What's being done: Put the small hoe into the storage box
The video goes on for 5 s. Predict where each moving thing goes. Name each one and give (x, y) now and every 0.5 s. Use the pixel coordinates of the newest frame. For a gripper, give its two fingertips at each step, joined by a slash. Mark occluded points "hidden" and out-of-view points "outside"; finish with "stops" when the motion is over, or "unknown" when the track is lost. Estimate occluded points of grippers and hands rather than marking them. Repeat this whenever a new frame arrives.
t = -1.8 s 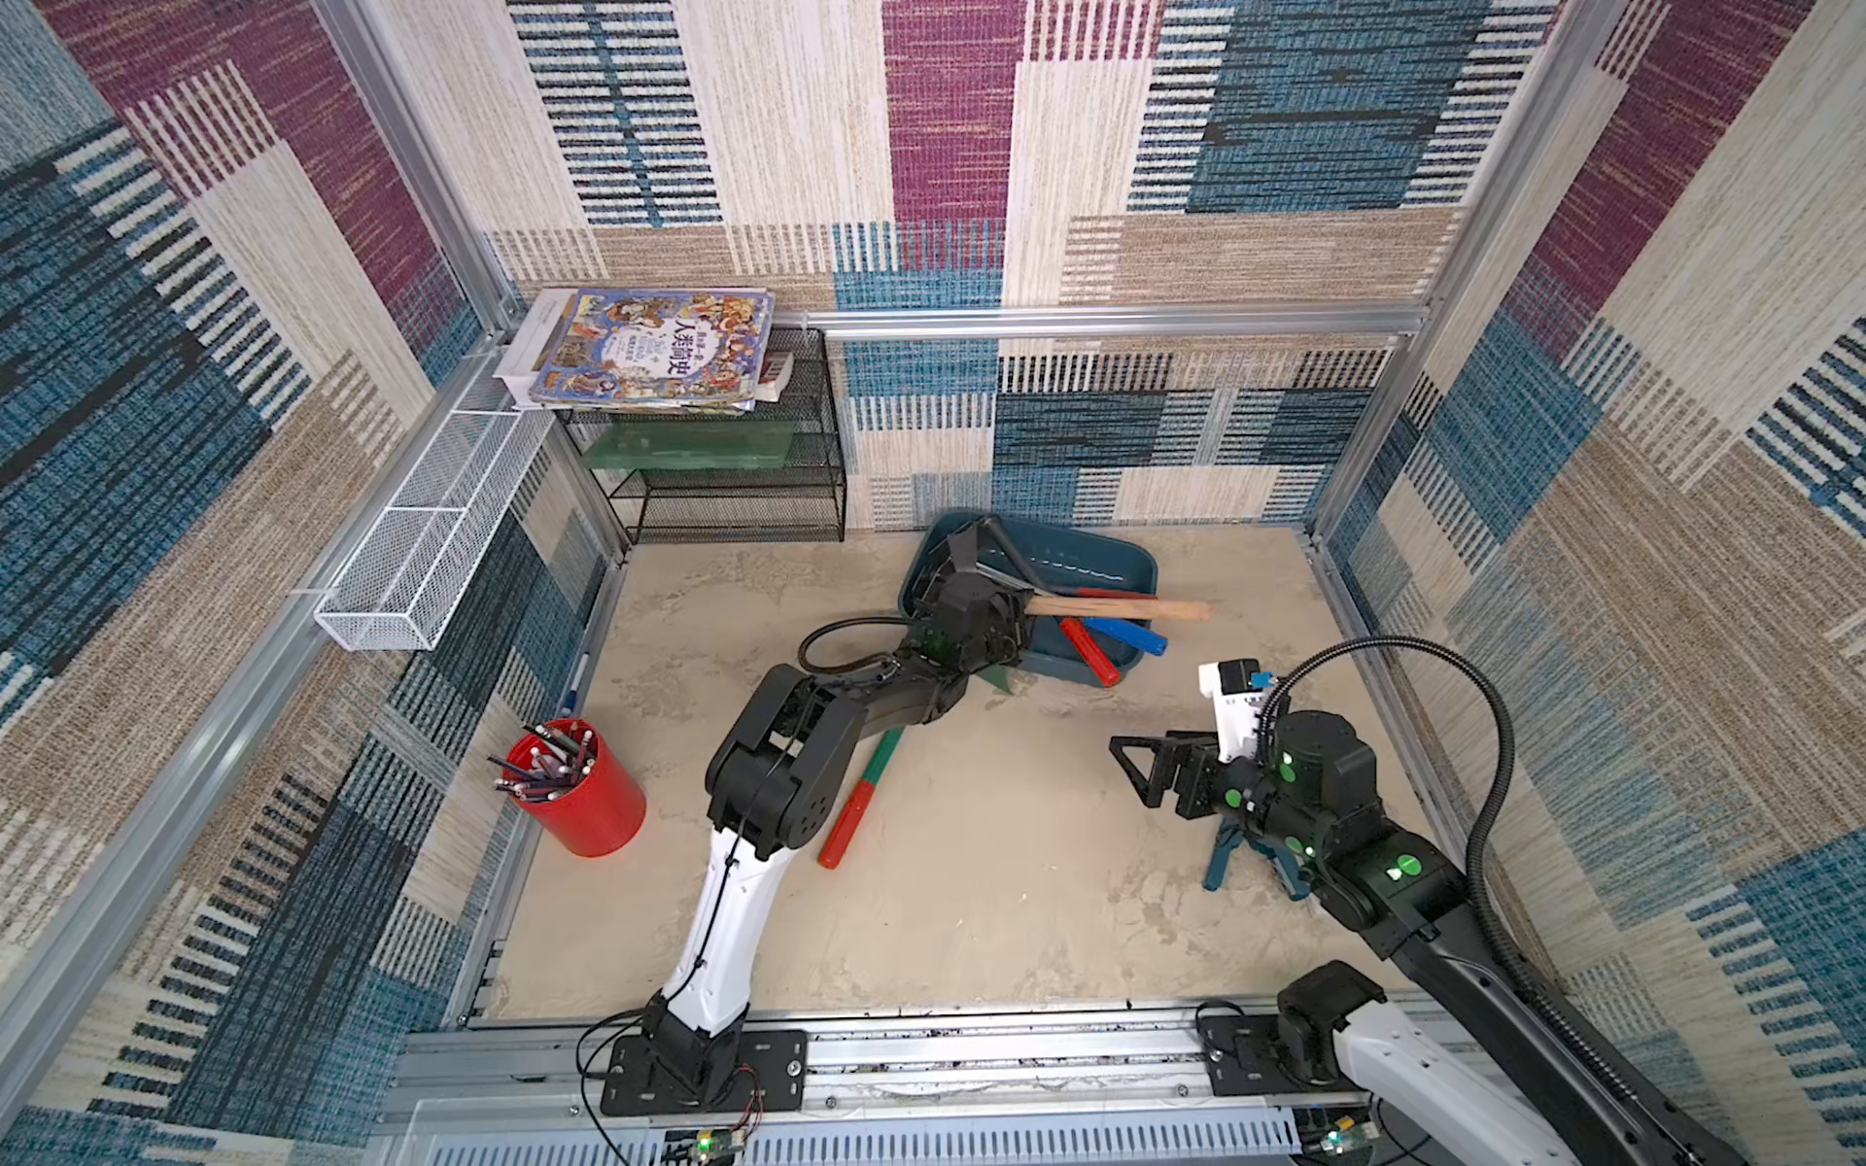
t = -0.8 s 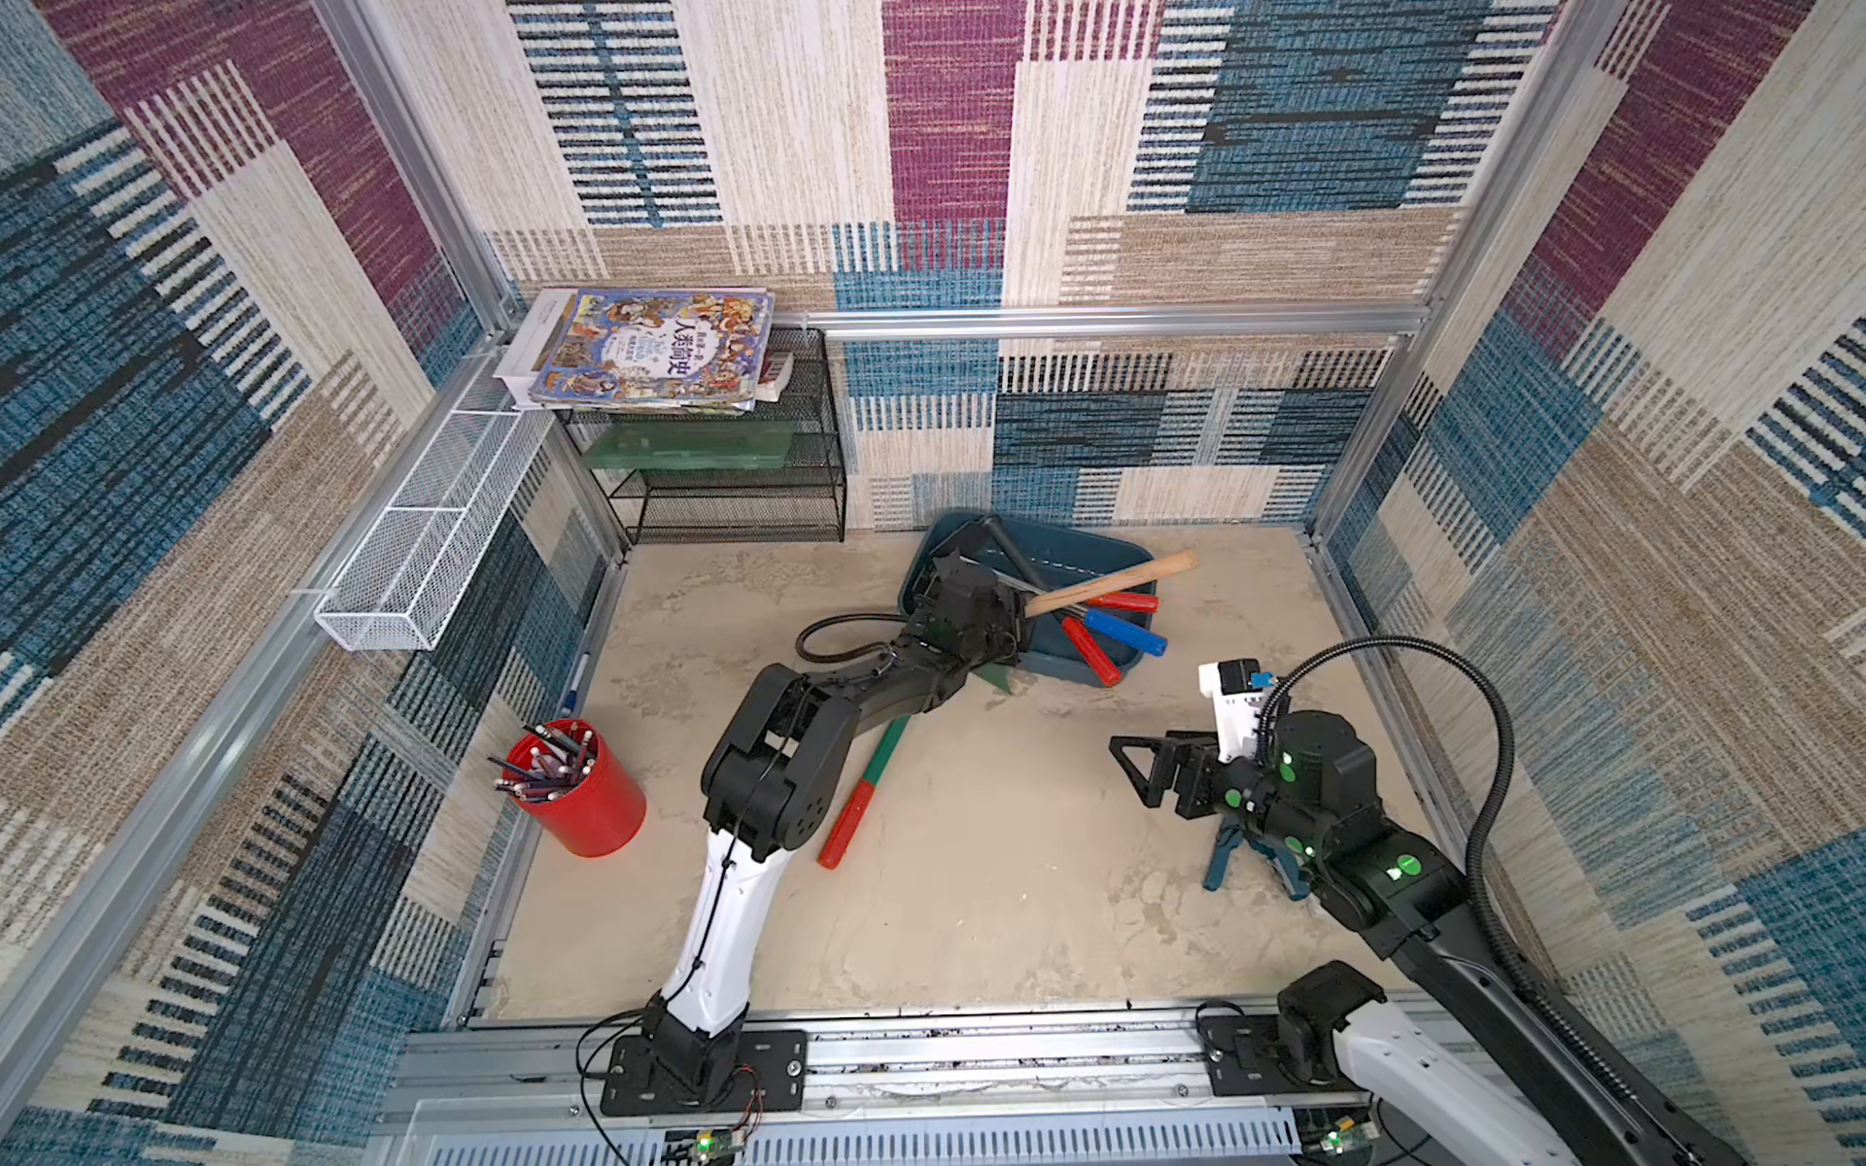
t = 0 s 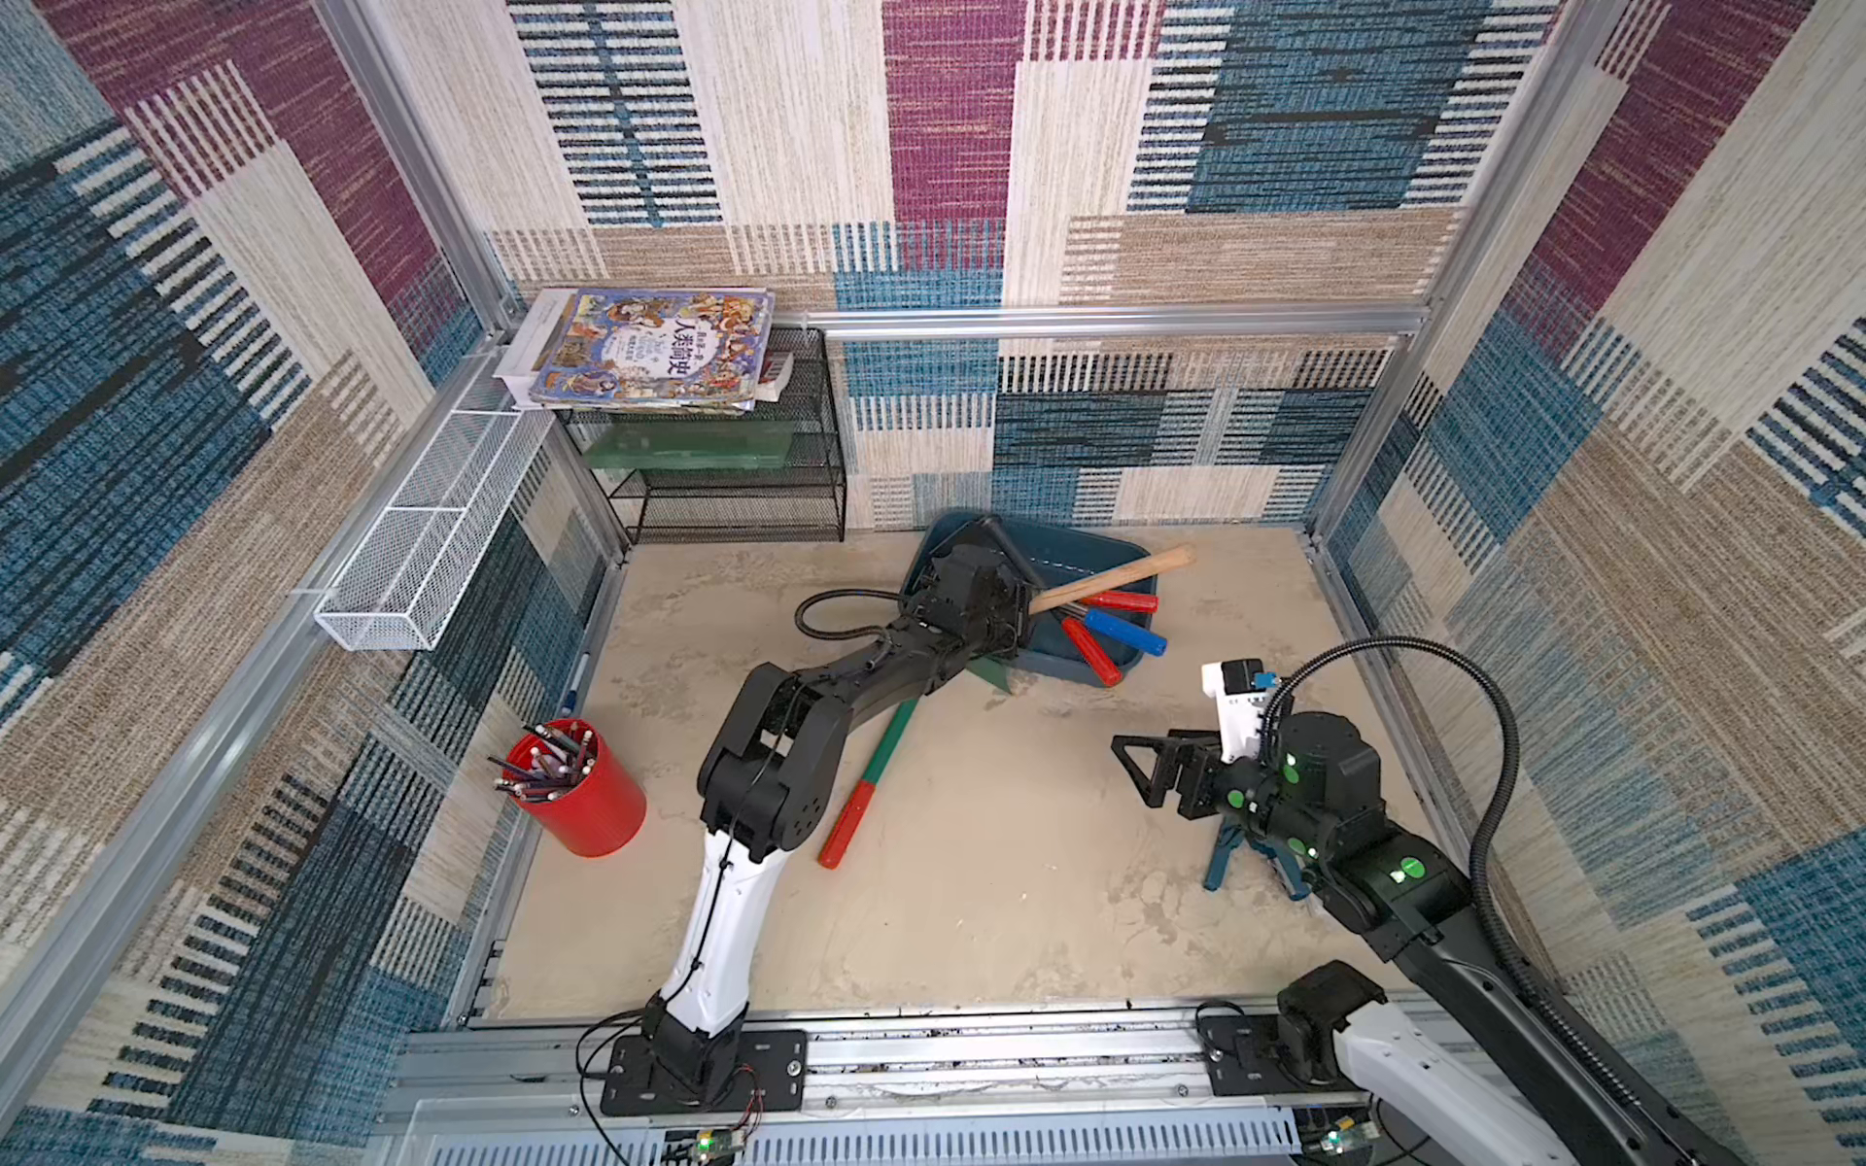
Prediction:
small hoe with wooden handle: (1070, 592) (1082, 606) (1070, 625) (1061, 640) stops
robot's left gripper: (1036, 616)/(1038, 590) (1043, 624)/(1046, 601) (1035, 622)/(1036, 612) (1025, 623)/(1029, 604) (1019, 628)/(1025, 603) (1009, 644)/(1022, 614) (1006, 646)/(1029, 621) (988, 653)/(1018, 639) (963, 673)/(998, 670) (925, 692)/(969, 694) (920, 690)/(960, 697)
robot's right gripper: (1114, 741)/(1168, 735) (1115, 742)/(1169, 736) (1117, 745)/(1171, 740) (1118, 746)/(1172, 740) (1111, 748)/(1164, 742) (1099, 747)/(1151, 741) (1091, 747)/(1140, 739) (1082, 751)/(1129, 742) (1063, 756)/(1109, 745) (1033, 766)/(1079, 750) (1020, 772)/(1066, 754)

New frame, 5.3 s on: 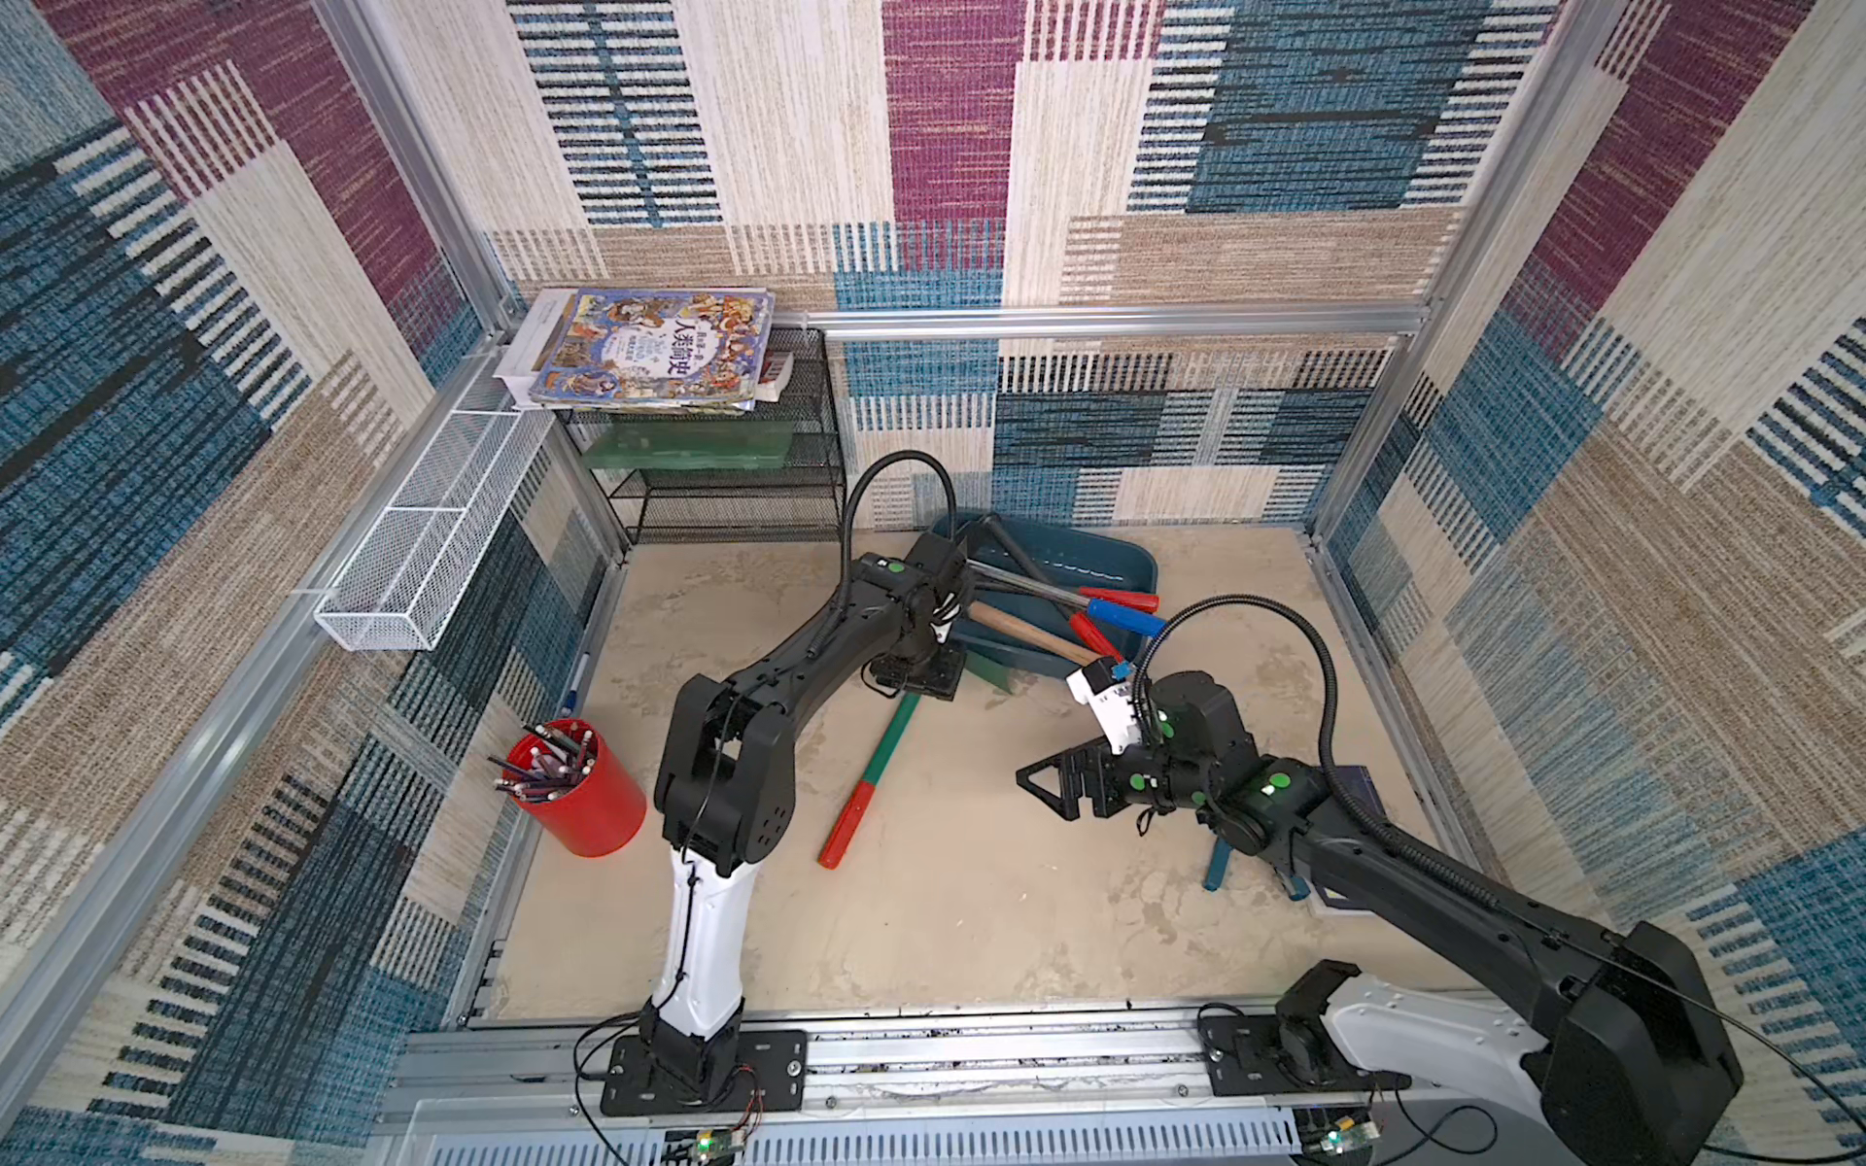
green hoe with red grip: (892, 743) (892, 743) (892, 743) (892, 743) (892, 743) (892, 743) (893, 744) (898, 749) (904, 753) (933, 731) (962, 709)
robot's left gripper: (914, 687)/(951, 695) (910, 677)/(944, 687) (906, 693)/(937, 702) (907, 700)/(934, 709) (893, 715)/(920, 723) (896, 719)/(920, 726) (896, 724)/(913, 728) (897, 730)/(911, 734) (903, 734)/(918, 737) (925, 724)/(941, 723) (955, 696)/(970, 692)
robot's right gripper: (1017, 778)/(1062, 759) (1019, 782)/(1064, 762) (1021, 782)/(1068, 763) (1022, 783)/(1068, 764) (1022, 783)/(1068, 764) (1022, 782)/(1068, 764) (1021, 782)/(1068, 764) (1022, 782)/(1069, 763) (1025, 784)/(1072, 765) (1034, 775)/(1082, 758) (1053, 754)/(1102, 741)

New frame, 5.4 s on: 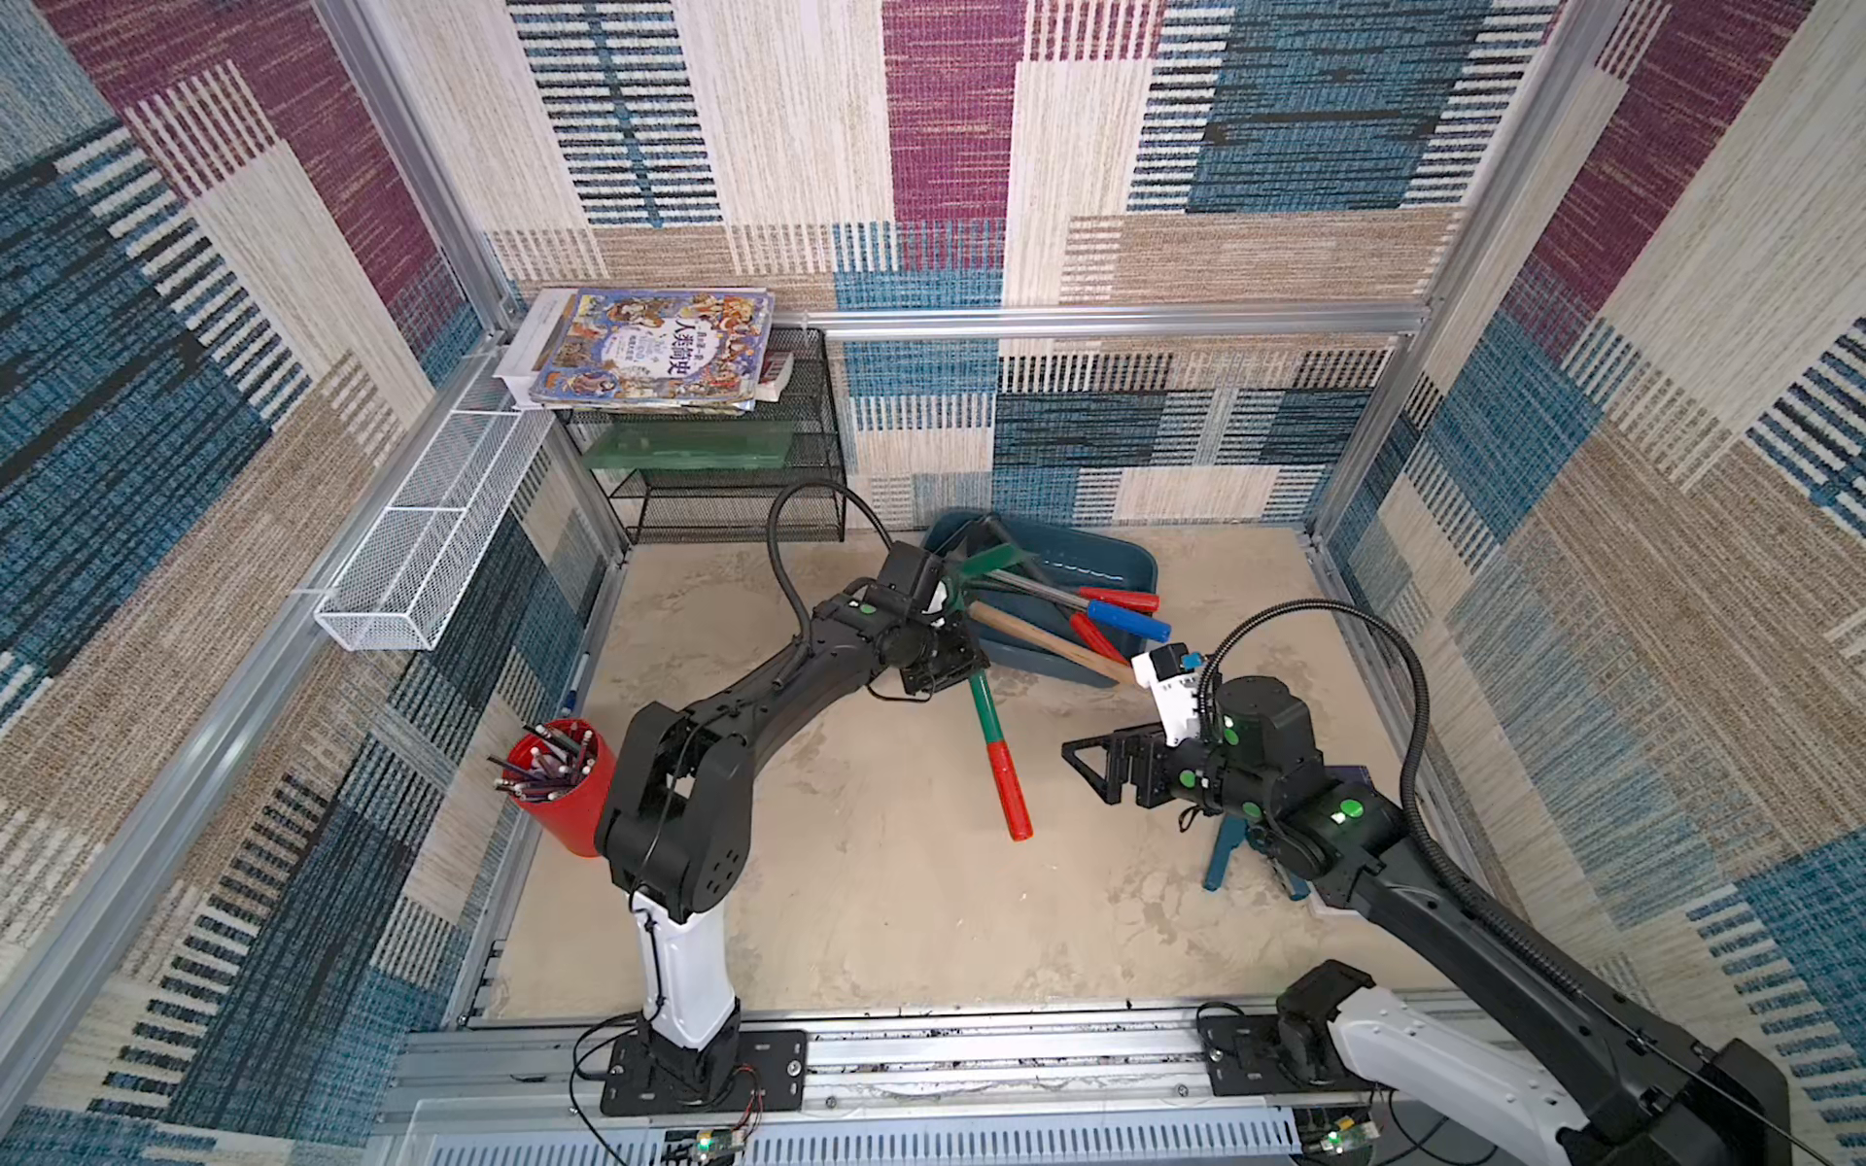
green hoe with red grip: (985, 691) (1015, 665) (1032, 648) (1044, 624) (1059, 612) stops
robot's left gripper: (975, 671)/(988, 664) (999, 643)/(1009, 633) (1015, 633)/(1025, 621) (1030, 617)/(1037, 604) (1039, 603)/(1044, 589) (1040, 595)/(1042, 580) (1033, 604)/(1035, 589) (1032, 608)/(1033, 593) (1026, 623)/(1027, 608) stops
robot's right gripper: (1064, 749)/(1114, 737) (1082, 733)/(1134, 725) (1088, 721)/(1142, 715) (1091, 711)/(1144, 706) (1093, 710)/(1147, 706) (1097, 719)/(1151, 715) stops

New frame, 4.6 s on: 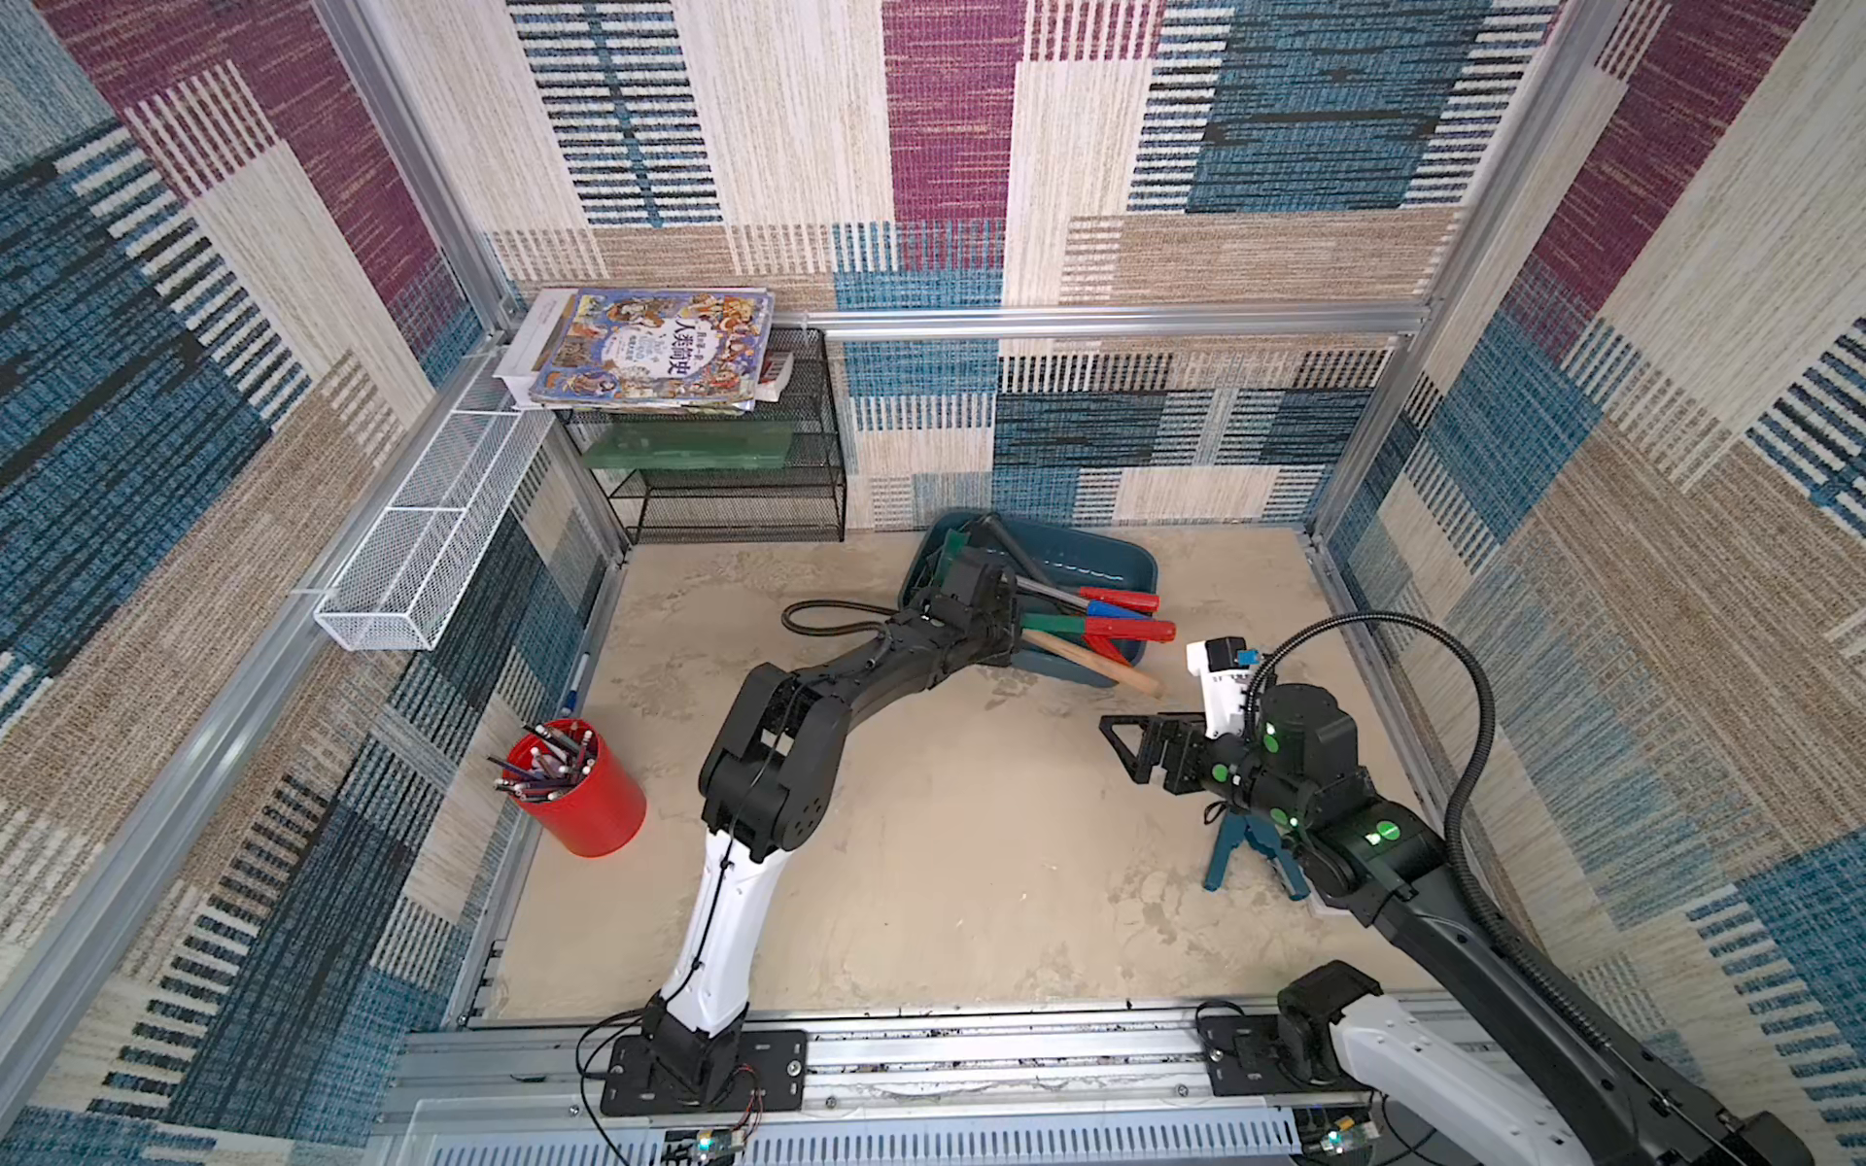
robot's left gripper: (1020, 626)/(1021, 608) (1022, 623)/(1023, 599) (1024, 630)/(1026, 603) (1024, 635)/(1029, 594) (1025, 645)/(1030, 593) (1020, 662)/(1028, 595) (1014, 669)/(1023, 601) (1013, 672)/(1028, 605) (1006, 669)/(1034, 606) (956, 662)/(1000, 608) (868, 659)/(925, 616)

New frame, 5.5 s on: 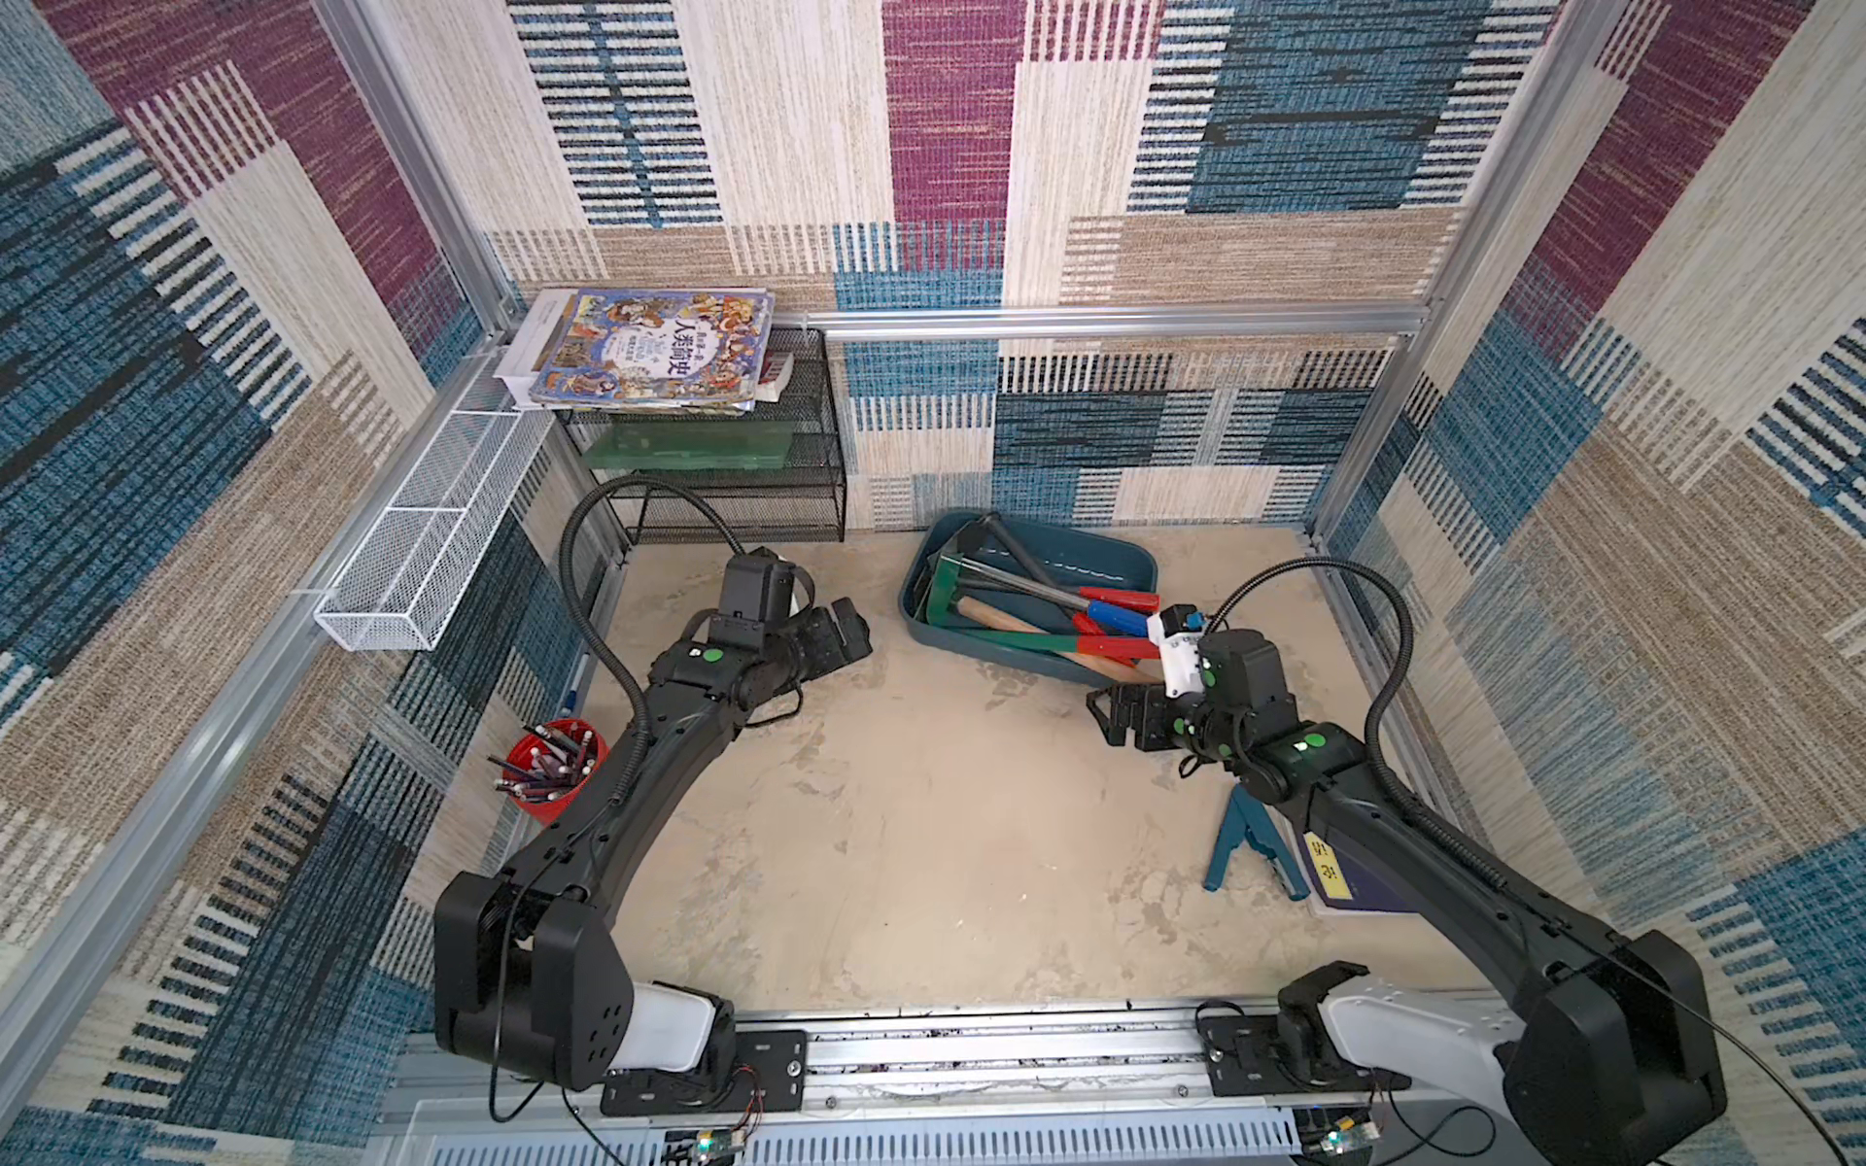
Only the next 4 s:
robot's left gripper: (799, 657)/(864, 627) (762, 665)/(833, 655) (724, 688)/(795, 685) (716, 692)/(786, 692) (705, 695)/(776, 694) (704, 703)/(774, 700) stops
robot's right gripper: (1089, 698)/(1151, 695) (1134, 675)/(1203, 677) (1182, 670)/(1256, 677) (1213, 674)/(1288, 687) stops

